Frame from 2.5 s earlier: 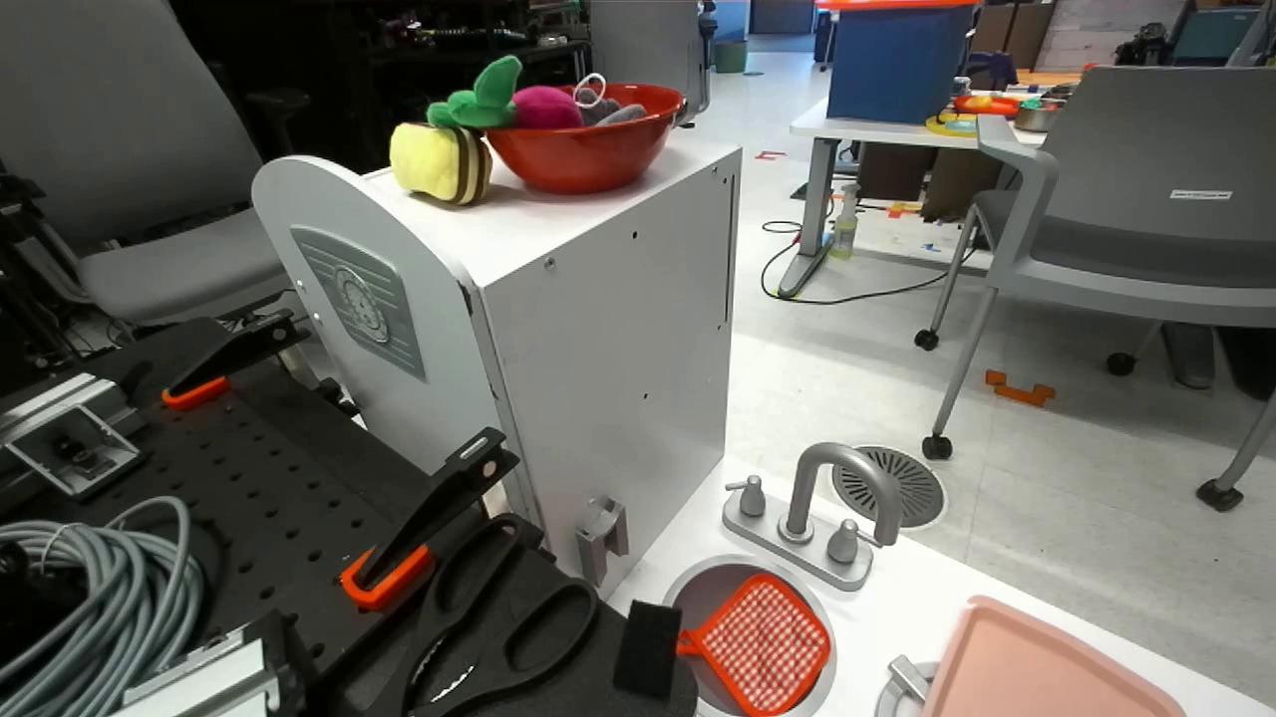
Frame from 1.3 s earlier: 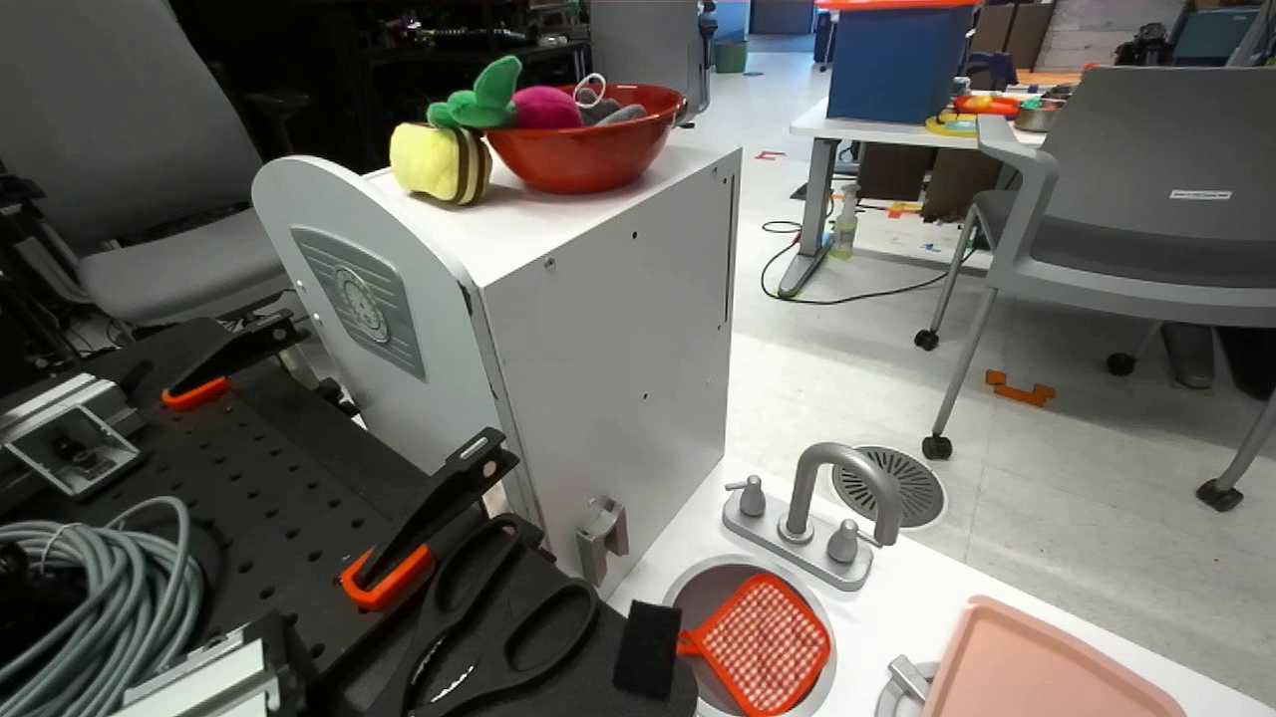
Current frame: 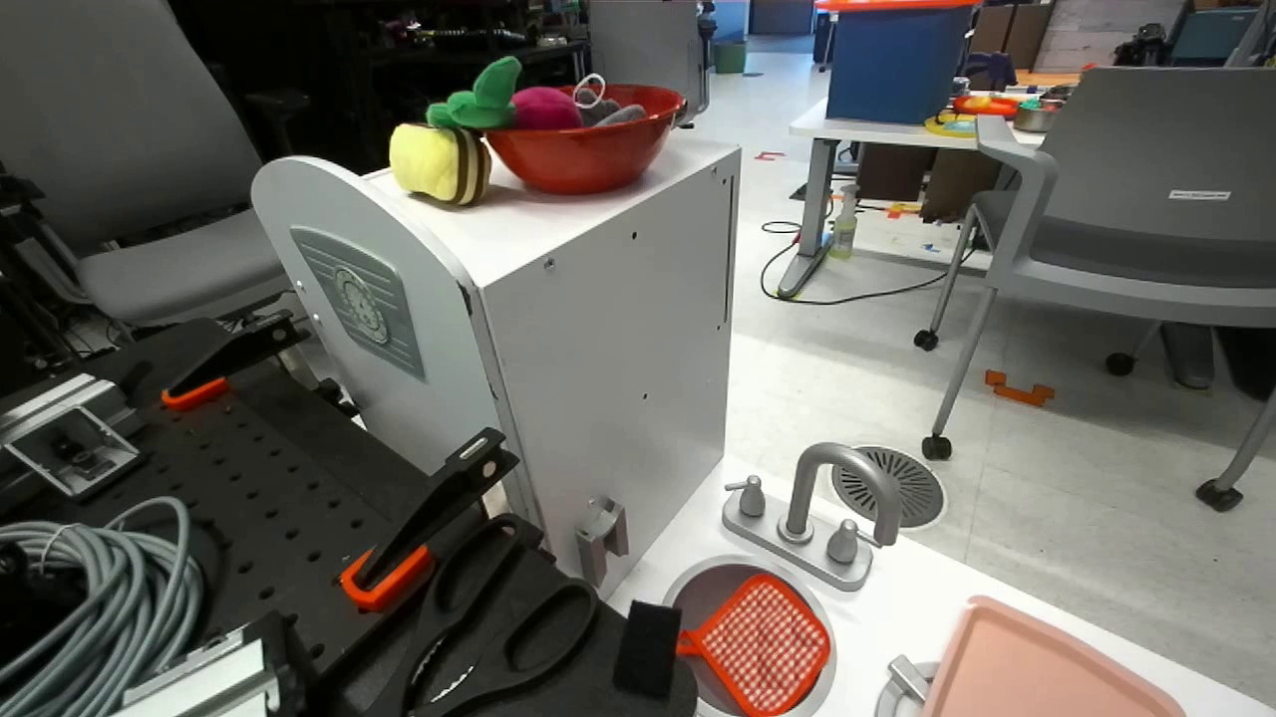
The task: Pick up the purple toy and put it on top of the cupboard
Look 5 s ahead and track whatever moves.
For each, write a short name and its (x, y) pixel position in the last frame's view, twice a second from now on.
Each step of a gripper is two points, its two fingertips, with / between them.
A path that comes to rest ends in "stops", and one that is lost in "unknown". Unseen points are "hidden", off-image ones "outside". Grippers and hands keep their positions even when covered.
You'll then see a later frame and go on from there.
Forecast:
purple plush radish with green leaves: (510, 104) (510, 104) (510, 104) (510, 104) (508, 104) (484, 111) (476, 113) (471, 114) (467, 114) stops
red bowl: (580, 139) (580, 139) (580, 139) (580, 139) (580, 139) (565, 145) (561, 147) stops
grey plush toy: (602, 121) (602, 121) (602, 121) (602, 121) (598, 125) (579, 137) (575, 137) (572, 137) stops
robot gripper: outside outside outside (486, 68)/(599, 70) (469, 96)/(582, 98) (442, 120)/(565, 129) (435, 120)/(556, 130) (438, 115)/(548, 123) (463, 106)/(533, 109) (484, 111)/(506, 111) (478, 107)/(511, 108)

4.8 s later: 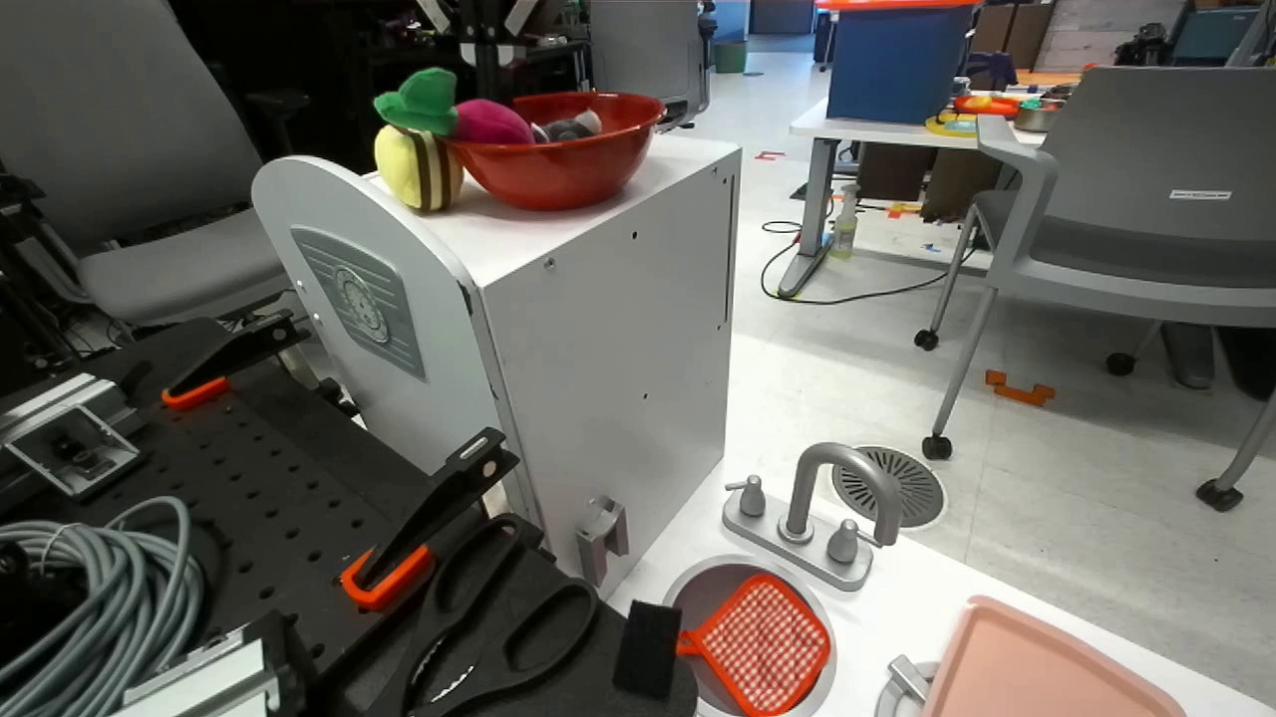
purple plush radish with green leaves: (459, 114) (459, 114) (459, 114) (485, 111) (526, 108) (563, 104) (594, 101) (596, 99) (594, 94) (589, 81) (578, 43)
red bowl: (552, 149) (552, 149) (552, 149) (572, 147) (599, 142) (616, 137) (626, 131) stops
grey plush toy: (564, 137) (564, 137) (564, 137) (586, 133) (615, 126) (636, 120) (650, 113) stops
robot gripper: (482, 108)/(500, 108) (471, 106)/(527, 108) (465, 101)/(582, 104) (479, 100)/(628, 105) (515, 105)/(654, 111) (560, 110)/(649, 113) (596, 109)/(628, 109) (598, 107)/(628, 107) (595, 98)/(625, 98) (585, 69)/(613, 69) (574, 24)/(602, 24)

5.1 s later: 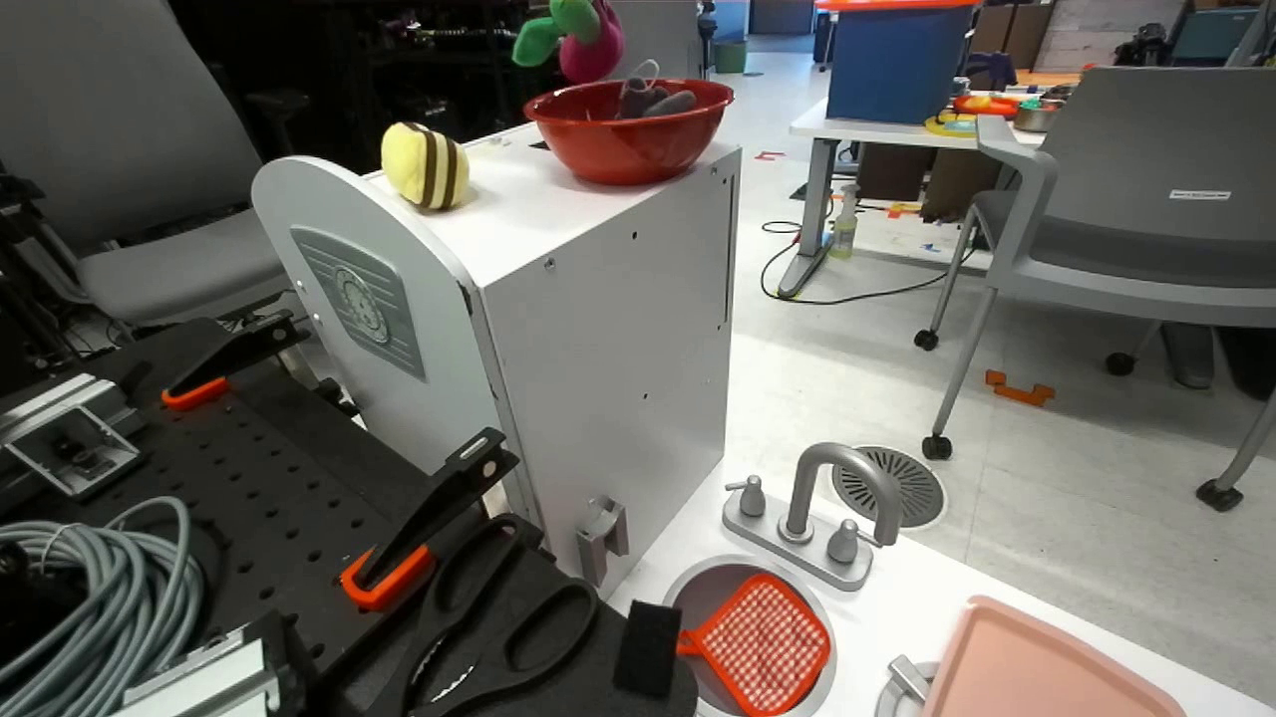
purple plush radish with green leaves: (576, 38) (569, 6) (552, 3) (534, 8) (523, 12) (515, 24) (546, 116) hidden hidden hidden hidden

